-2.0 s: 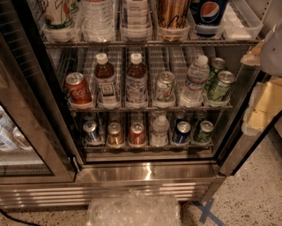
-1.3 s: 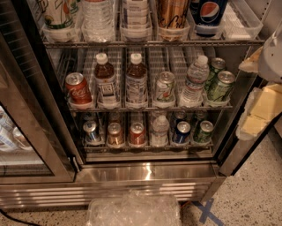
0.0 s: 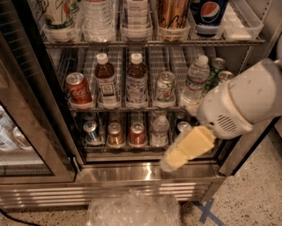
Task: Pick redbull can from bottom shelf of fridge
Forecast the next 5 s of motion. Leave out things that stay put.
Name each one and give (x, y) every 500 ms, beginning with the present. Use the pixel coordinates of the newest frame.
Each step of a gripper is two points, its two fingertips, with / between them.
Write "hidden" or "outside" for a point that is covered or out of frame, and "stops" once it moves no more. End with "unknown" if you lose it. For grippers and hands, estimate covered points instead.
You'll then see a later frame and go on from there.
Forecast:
robot gripper: (163, 167)/(186, 109) (103, 178)/(140, 120) (81, 174)/(123, 118) (71, 181)/(114, 124) (40, 203)/(86, 143) (20, 215)/(73, 155) (0, 224)/(59, 167) (2, 224)/(60, 174) (7, 224)/(60, 197) (12, 224)/(61, 216) (13, 224)/(66, 224)

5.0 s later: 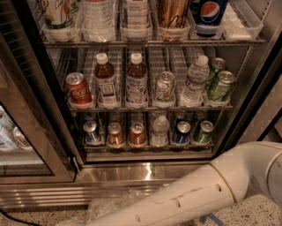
robot gripper: (13, 224)/(66, 224) (18, 224)/(71, 224) (26, 224)/(77, 224) (43, 218)/(95, 222) (67, 203)/(114, 209) (75, 185)/(120, 192) (62, 167)/(111, 166) (48, 165)/(102, 162) (48, 168)/(102, 163) (55, 163)/(106, 162) (68, 157)/(109, 161)

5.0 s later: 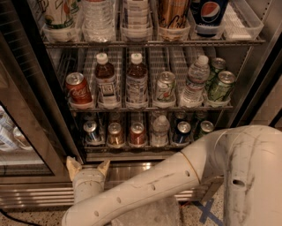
robot gripper: (68, 157)/(109, 161) (77, 154)/(106, 156) (80, 149)/(105, 150) (83, 144)/(103, 145) (85, 141)/(102, 142) (85, 139)/(102, 139) (83, 136)/(101, 136) (82, 134)/(101, 134) (82, 134)/(100, 132) stops

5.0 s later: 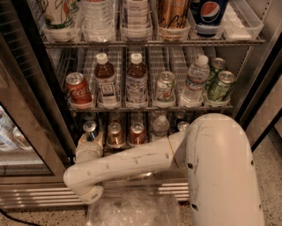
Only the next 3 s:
Red Bull can: (92, 132) (92, 132) (94, 129) (92, 125) (89, 123) (86, 128) (81, 140)
robot gripper: (84, 134)/(100, 131) (84, 134)/(101, 131) (86, 131)/(104, 130) (83, 127)/(102, 126) (78, 126)/(99, 124) (74, 134)/(97, 131) (70, 148)/(93, 142)

